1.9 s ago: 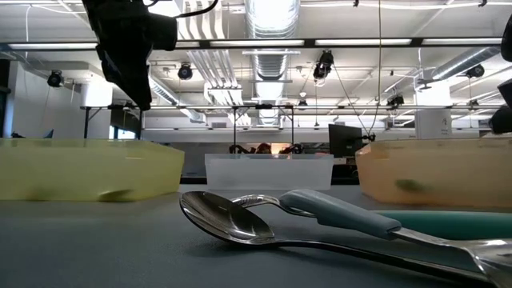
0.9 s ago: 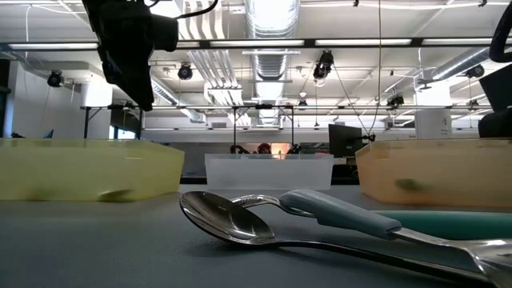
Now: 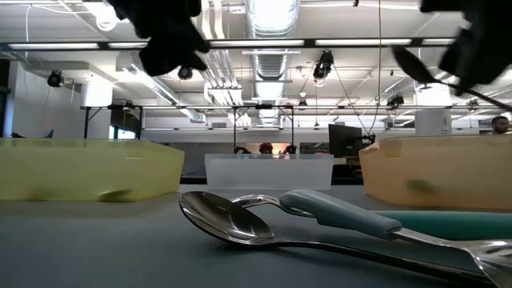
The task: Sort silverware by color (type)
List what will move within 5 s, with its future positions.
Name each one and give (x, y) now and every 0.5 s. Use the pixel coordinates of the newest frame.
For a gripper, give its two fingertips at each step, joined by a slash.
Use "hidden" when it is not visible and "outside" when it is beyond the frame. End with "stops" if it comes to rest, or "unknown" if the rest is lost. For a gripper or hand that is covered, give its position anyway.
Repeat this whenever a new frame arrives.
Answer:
metal spoon: (445, 81) (379, 84) (313, 88) hidden hidden hidden hidden hidden hidden hidden hidden
robot's left gripper: (208, 66)/(209, 52) (261, 30)/(264, 12) (273, 25)/(281, 12) (233, 13)/(242, 10) (220, 27)/(227, 26) (228, 27)/(235, 24) outside outside outside outside outside
robot's right gripper: (460, 90)/(460, 90) (328, 75)/(328, 75) (298, 75)/(298, 75) (291, 123)/(293, 122) (317, 115)/(321, 118) (425, 123)/(427, 129) outside outside outside outside outside

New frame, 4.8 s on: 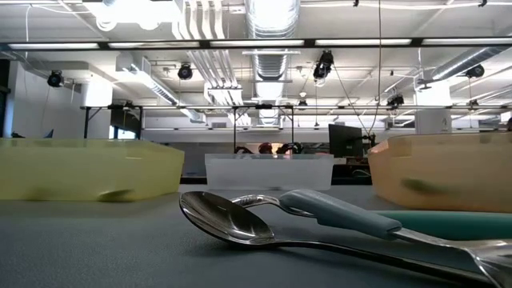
robot's right gripper: outside outside outside outside outside outside outside outside outside outside (409, 64)/(409, 64)

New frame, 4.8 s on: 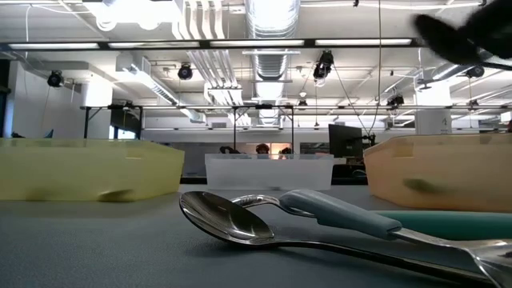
metal spoon: (466, 52) (324, 38) (273, 30) (273, 17) (273, 12) (273, 9) (281, 8) (275, 15) (271, 19) (268, 22) (259, 54)
robot's left gripper: outside (226, 8)/outside (253, 16)/(263, 6) (254, 18)/(267, 8) (261, 9)/outside (260, 7)/outside (259, 12)/(271, 1) (258, 11)/(270, 2) (272, 9)/(278, 2) (273, 10)/(273, 10) (265, 49)/(265, 49)
robot's right gripper: outside (321, 41)/(321, 41) (277, 36)/(277, 36) (270, 16)/(271, 16) (273, 8)/(273, 8) outside (281, 1)/(281, 1) (275, 13)/(275, 13) (270, 16)/(270, 16) (271, 18)/(272, 18) (276, 32)/(280, 32)

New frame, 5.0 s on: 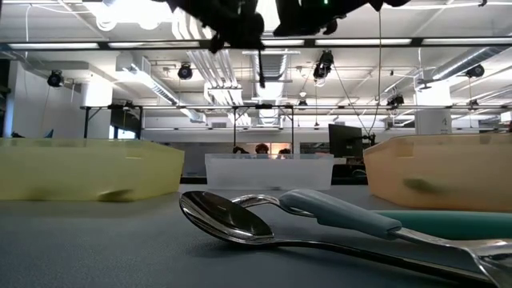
metal spoon: (259, 54) (247, 122) hidden hidden hidden hidden hidden hidden hidden hidden hidden
robot's left gripper: (265, 49)/(265, 49) (257, 114)/(257, 114) (259, 124)/(262, 122) (258, 87)/(261, 73) (244, 71)/(252, 55) (115, 31)/(137, 3) outside outside outside outside (66, 125)/(71, 123)
robot's right gripper: (276, 32)/(280, 32) (302, 78)/(307, 78) (322, 97)/(326, 97) (399, 122)/(402, 125) (472, 111)/(470, 115) outside outside outside outside outside outside/(509, 102)

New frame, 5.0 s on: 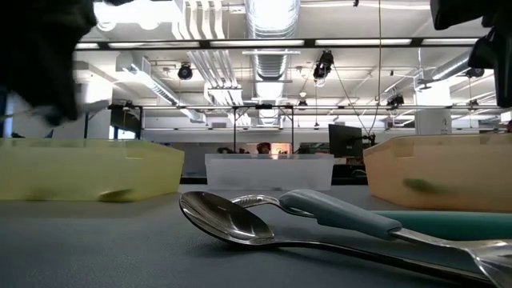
gray-handled spoon: (50, 110) (101, 83) (78, 116) hidden hidden hidden hidden hidden hidden hidden hidden
metal spoon: hidden hidden hidden hidden hidden hidden hidden (4, 222) (58, 147) (187, 98) (254, 94)
robot's left gripper: (66, 125)/(71, 123) (120, 89)/(121, 89) (97, 121)/(95, 123) (85, 125)/(85, 126) outside outside outside outside (3, 160)/(3, 160) (227, 92)/(227, 92) (270, 81)/(270, 81)
robot's right gripper: outside/(509, 102) (495, 99)/(491, 105) (484, 99)/(481, 104) (473, 101)/(471, 106) (474, 101)/(471, 106) (473, 101)/(470, 105) (469, 100)/(466, 104) (468, 99)/(466, 104) (467, 99)/(465, 104) (361, 57)/(366, 67) (318, 34)/(323, 43)

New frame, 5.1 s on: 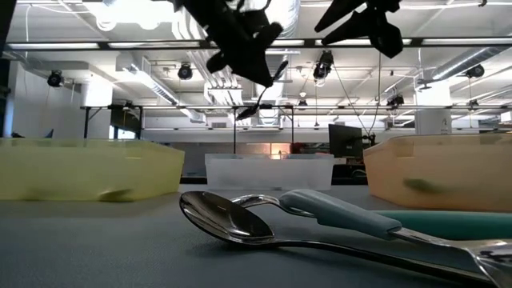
metal spoon: (262, 94) (261, 134) hidden hidden hidden hidden hidden hidden hidden hidden hidden
robot's left gripper: (271, 86)/(271, 86) (270, 128)/(270, 129) (261, 128)/(264, 128) (261, 114)/(265, 110) (87, 116)/(93, 118) outside outside outside outside (87, 69)/(87, 68) (203, 58)/(203, 58)
robot's right gripper: (317, 32)/(322, 41) (314, 50)/(319, 56) (318, 59)/(323, 65) (328, 69)/(333, 74) (332, 68)/(337, 74) (332, 69)/(337, 74) (333, 69)/(338, 75) (337, 77)/(342, 82) (337, 77)/(342, 83) (332, 67)/(337, 73) (324, 51)/(329, 60)

